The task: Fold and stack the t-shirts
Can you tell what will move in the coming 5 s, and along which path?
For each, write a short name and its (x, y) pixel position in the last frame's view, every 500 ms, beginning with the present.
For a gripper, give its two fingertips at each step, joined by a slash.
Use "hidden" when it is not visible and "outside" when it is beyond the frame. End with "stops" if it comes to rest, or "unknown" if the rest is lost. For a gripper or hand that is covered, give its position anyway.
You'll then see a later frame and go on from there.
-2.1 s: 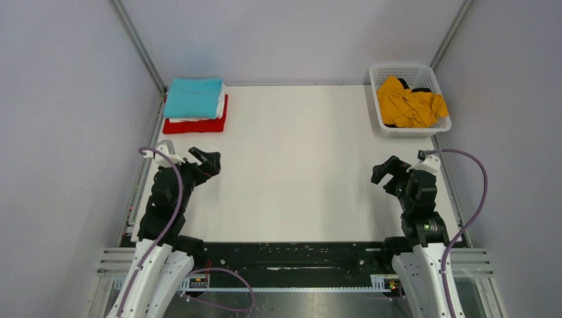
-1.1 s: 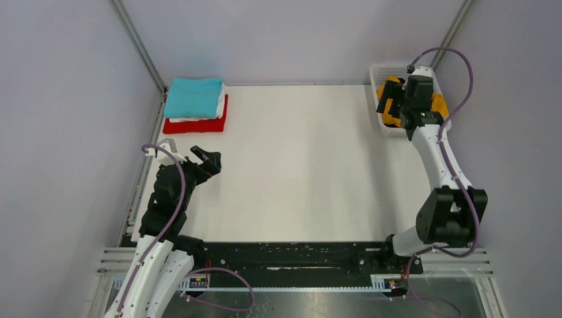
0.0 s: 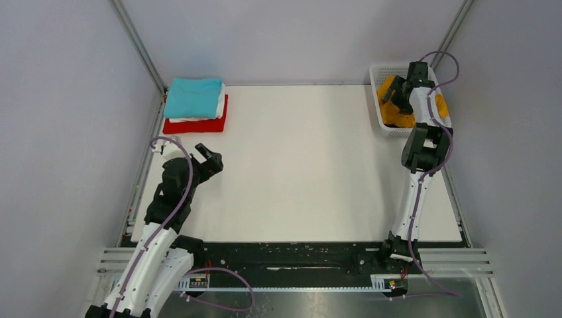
orange t-shirt: (410, 105) (409, 101) (407, 94) (369, 80) (285, 156) (278, 191) (301, 195) (301, 195) (301, 196) (296, 196) (287, 185)
robot's left gripper: (197, 166)/(219, 154) (197, 167)/(219, 155) (196, 165)/(217, 153) (192, 164)/(212, 151) (189, 170)/(207, 155) (196, 174)/(214, 159) (226, 201)/(243, 190) (250, 205)/(255, 203) (257, 202)/(258, 202) (246, 202)/(247, 202) (232, 166)/(232, 165)
robot's right gripper: (384, 102)/(400, 111) (396, 107)/(396, 107) (412, 63)/(412, 63) (368, 30)/(368, 30) (300, 52)/(300, 52) (349, 150)/(349, 150) (369, 164)/(393, 176) (299, 191)/(315, 188) (277, 200)/(290, 195) (295, 196)/(296, 196) (350, 160)/(351, 161)

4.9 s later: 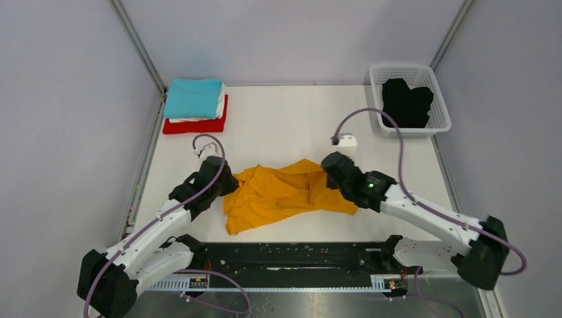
orange t-shirt: (284, 193) (293, 162) (293, 171) (299, 195) (292, 203) (293, 202) (293, 202) (293, 201) (294, 199) stops
robot's left gripper: (236, 181)/(236, 181) (205, 130)/(205, 130) (146, 126)/(146, 126) (188, 92)/(188, 92) (251, 138)/(252, 139) (243, 116)/(266, 118) (229, 159)/(252, 155) (239, 157)/(252, 153) (242, 142)/(245, 141) (226, 128)/(230, 124) (234, 128)/(254, 118)
robot's right gripper: (330, 173)/(331, 173) (400, 131)/(402, 132) (473, 144)/(474, 143) (439, 116)/(441, 116) (379, 143)/(380, 143) (353, 127)/(377, 127) (325, 177)/(345, 181) (324, 181)/(343, 185) (324, 178)/(343, 182) (327, 178)/(347, 183) (327, 178)/(348, 183)

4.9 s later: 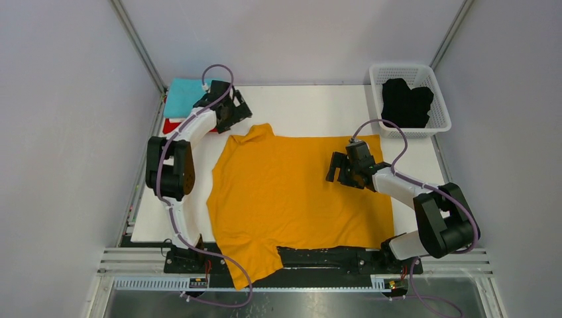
orange t-shirt: (294, 196) (294, 196) (294, 196) (294, 195) (296, 194) (296, 193) (295, 184) (292, 174) (290, 168) stops
robot's left gripper: (230, 128)/(250, 116) (243, 132)/(262, 128) (256, 129)/(256, 129) (256, 119)/(257, 119) (237, 93)/(259, 97) (247, 138)/(269, 135) (246, 144)/(266, 135) (238, 123)/(256, 112) (240, 133)/(261, 126) (239, 189)/(262, 186) (223, 247)/(245, 243)
robot's right gripper: (327, 178)/(348, 183) (328, 179)/(349, 184) (328, 180)/(349, 184) (328, 180)/(349, 184) (329, 180)/(350, 184) (330, 178)/(351, 183) (323, 168)/(344, 174) (325, 144)/(345, 152) (338, 142)/(359, 151) (352, 169)/(373, 180) (356, 169)/(377, 181)

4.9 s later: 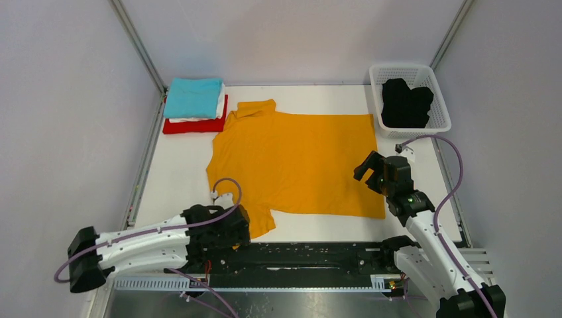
orange t-shirt: (290, 168) (290, 168) (290, 168) (290, 168) (290, 167) (290, 166) (292, 159) (295, 151) (297, 147) (297, 147) (294, 164)
robot's left gripper: (224, 244)/(247, 240) (225, 246)/(239, 244) (243, 238)/(255, 236) (242, 239)/(253, 238) (246, 233)/(247, 233) (244, 226)/(245, 226) (245, 197)/(246, 197) (245, 156)/(246, 156) (244, 133)/(253, 134) (245, 148)/(268, 144) (251, 169)/(272, 162)
robot's right gripper: (356, 169)/(376, 181) (359, 171)/(380, 183) (360, 176)/(381, 189) (360, 178)/(381, 191) (367, 199)/(386, 215) (368, 203)/(377, 213) (373, 207)/(373, 207) (371, 184)/(371, 184) (367, 158)/(376, 165) (340, 157)/(361, 167) (324, 173)/(344, 182)

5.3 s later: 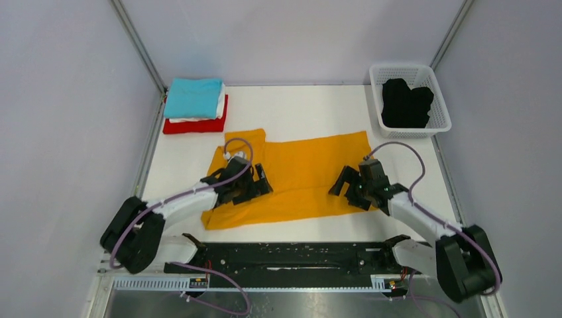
robot's left gripper: (250, 199)/(271, 190) (239, 190)/(262, 180) (219, 144)/(240, 135) (222, 146)/(237, 141) (228, 139)/(232, 137) (232, 132)/(233, 132) (235, 126)/(235, 126) stops
robot's right gripper: (330, 193)/(349, 203) (338, 192)/(358, 202) (341, 186)/(363, 194) (342, 187)/(365, 194) (344, 187)/(367, 194) (347, 184)/(370, 192) (338, 147)/(358, 138) (353, 148)/(359, 130) (359, 150)/(364, 135) (360, 145)/(361, 143) (361, 148)/(361, 148)

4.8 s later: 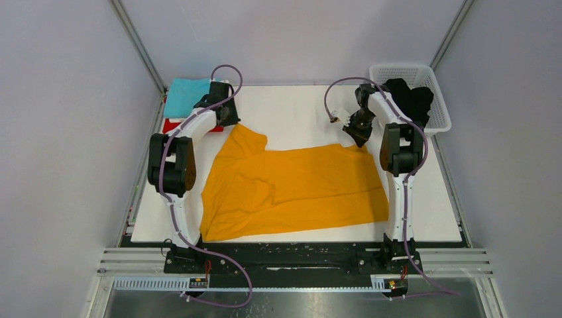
orange t-shirt: (291, 188) (291, 189) (294, 195) (296, 201) stops
robot's left gripper: (236, 122)/(236, 122) (246, 132)/(246, 132) (243, 160)/(244, 160) (231, 172)/(231, 172) (226, 185)/(227, 185) (225, 205)/(226, 205) (222, 209)/(244, 200) (236, 197)/(260, 191) (253, 196)/(276, 193) (267, 226)/(287, 235) (241, 190)/(264, 187)
robot's right gripper: (359, 146)/(359, 146) (358, 153)/(358, 153) (364, 169)/(364, 169) (378, 170)/(378, 170) (381, 173)/(381, 173) (382, 188)/(384, 185) (371, 175)/(397, 163) (359, 171)/(384, 173) (358, 175)/(383, 178) stops

